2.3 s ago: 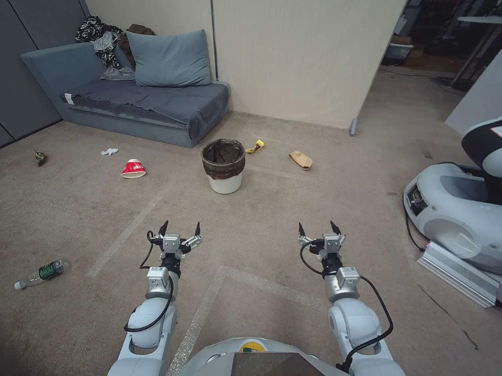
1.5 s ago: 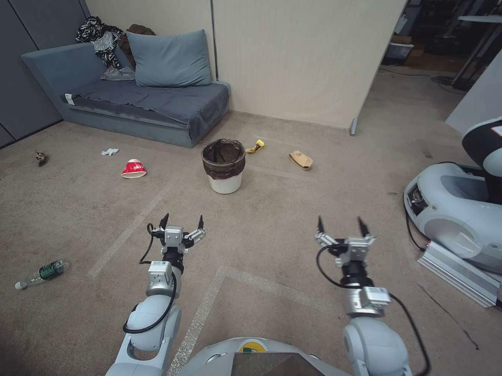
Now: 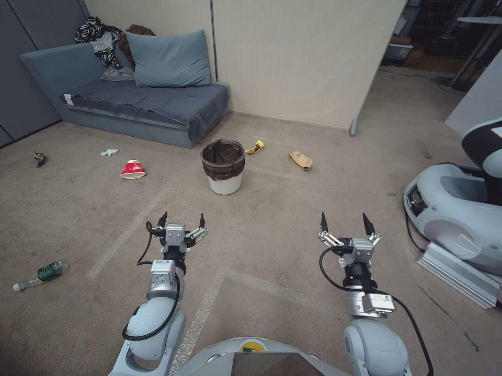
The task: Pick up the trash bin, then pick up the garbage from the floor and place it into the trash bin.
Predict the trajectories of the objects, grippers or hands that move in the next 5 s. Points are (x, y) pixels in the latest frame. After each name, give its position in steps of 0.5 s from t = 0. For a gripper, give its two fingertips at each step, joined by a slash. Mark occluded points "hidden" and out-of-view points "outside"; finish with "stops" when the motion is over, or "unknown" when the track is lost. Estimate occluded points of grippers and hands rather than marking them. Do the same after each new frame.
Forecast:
white trash bin with dark liner: (224, 167) (222, 183) (220, 200) (218, 222) (217, 240) (217, 245) stops
brown paper bag: (300, 161) (306, 174) (312, 187) (318, 204) (322, 217) (324, 221) stops
yellow snack wrapper: (256, 147) (257, 158) (258, 169) (259, 182) (260, 193) (260, 196) stops
robot's left gripper: (169, 212)/(204, 213) (170, 213)/(204, 214) (170, 213)/(204, 214) (170, 213)/(204, 214) (170, 213)/(204, 214) (167, 217)/(199, 214) (179, 241)/(207, 232) (176, 247)/(203, 237) (176, 248)/(202, 239) (184, 247)/(199, 242) (193, 250)/(194, 249)

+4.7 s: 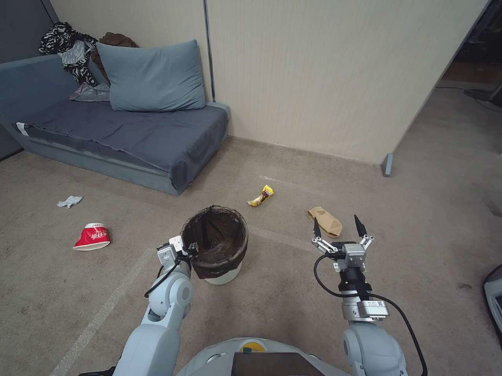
white trash bin with dark liner: (217, 244) (218, 244) (218, 243) (216, 234) (214, 226) (216, 225) stops
brown paper bag: (325, 222) (326, 222) (326, 222) (325, 222) (324, 221) (324, 221) (325, 226) (331, 247) (333, 255) stops
yellow snack wrapper: (262, 196) (263, 197) (263, 197) (261, 196) (260, 196) (260, 196) (261, 200) (262, 216) (263, 222) stops
robot's left gripper: (187, 248)/(198, 244) (193, 251)/(194, 251) (192, 252)/(193, 251) (187, 232)/(189, 232) (182, 212)/(183, 212) stops
robot's right gripper: (353, 217)/(315, 219) (353, 217)/(316, 218) (353, 216)/(315, 218) (350, 209)/(311, 213) (354, 208)/(315, 211) (355, 210)/(317, 211) (356, 210)/(317, 212) (354, 210)/(315, 212) (355, 208)/(316, 210) (353, 221)/(320, 220) (351, 234)/(322, 236)

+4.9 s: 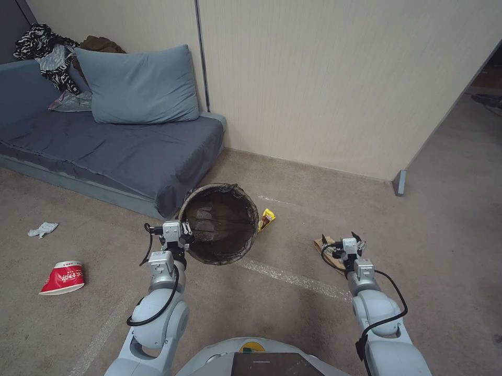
robot's right gripper: (351, 233)/(322, 234) (349, 242)/(323, 246) (348, 248)/(323, 252) (347, 247)/(324, 251) (341, 253)/(327, 255) (334, 255)/(332, 256) (334, 255)/(334, 255) (335, 251)/(335, 251) (335, 252)/(329, 253) (339, 252)/(323, 255) (339, 249)/(323, 252)

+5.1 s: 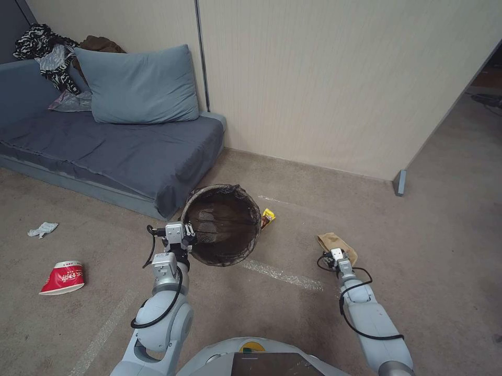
white trash bin with dark liner: (221, 226) (221, 226) (221, 226) (223, 228) (225, 230) (234, 236) (240, 240) stops
brown paper bag: (338, 249) (336, 248) (337, 250) (342, 237) (346, 223) (322, 176) (260, 179) (222, 206) (220, 221) (224, 225) (228, 232)
robot's left gripper: (187, 212)/(188, 212) (186, 213)/(188, 213) (186, 213)/(187, 213) (188, 213)/(189, 213) (191, 215)/(193, 215) (200, 222)/(201, 222) (210, 227)/(211, 227) stops
robot's right gripper: (339, 249)/(323, 252) (332, 254)/(328, 255) (330, 255)/(330, 255) (333, 250)/(333, 250) (334, 223)/(334, 223) (322, 172)/(321, 172) (248, 186)/(248, 186) (206, 224)/(205, 224) (207, 231)/(207, 231) (208, 234)/(208, 234) (220, 228)/(203, 244)

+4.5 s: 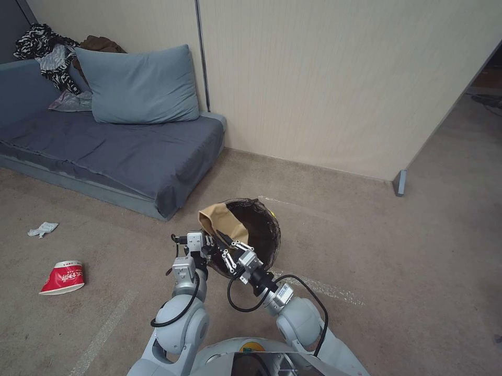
white trash bin with dark liner: (242, 239) (241, 239) (239, 238) (234, 236) (225, 229) (221, 226) stops
brown paper bag: (224, 225) (228, 232) (231, 238) (227, 244) (218, 238) (215, 233) stops
yellow snack wrapper: (263, 222) (263, 222) (263, 222) (263, 222) (263, 222) (263, 222) (263, 222) (267, 222) (272, 224) stops
robot's left gripper: (209, 226)/(210, 226) (209, 225)/(210, 225) (209, 225)/(210, 225) (205, 224)/(206, 224) (198, 221)/(199, 221) (190, 216)/(191, 216) (187, 214)/(188, 214) stops
robot's right gripper: (208, 234)/(208, 234) (220, 228)/(203, 244) (232, 225)/(206, 250) (265, 191)/(232, 213) (337, 189)/(299, 196) (348, 201)/(311, 203) stops

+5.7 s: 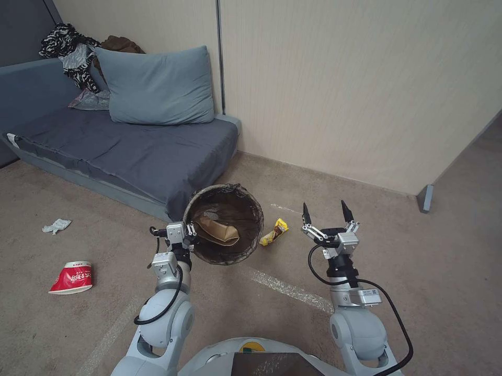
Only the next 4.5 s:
yellow snack wrapper: (275, 233) (275, 233) (275, 233) (275, 233) (275, 233) (273, 234) (271, 235) (273, 229) (276, 218) (279, 208)
robot's right gripper: (341, 202)/(305, 205) (324, 196)/(293, 199) (293, 208)/(269, 207) (284, 219)/(263, 218) (280, 229)/(260, 227) (280, 231)/(260, 228) (272, 233)/(261, 231) (270, 235)/(269, 235) (270, 234)/(270, 234) (277, 218)/(277, 218)

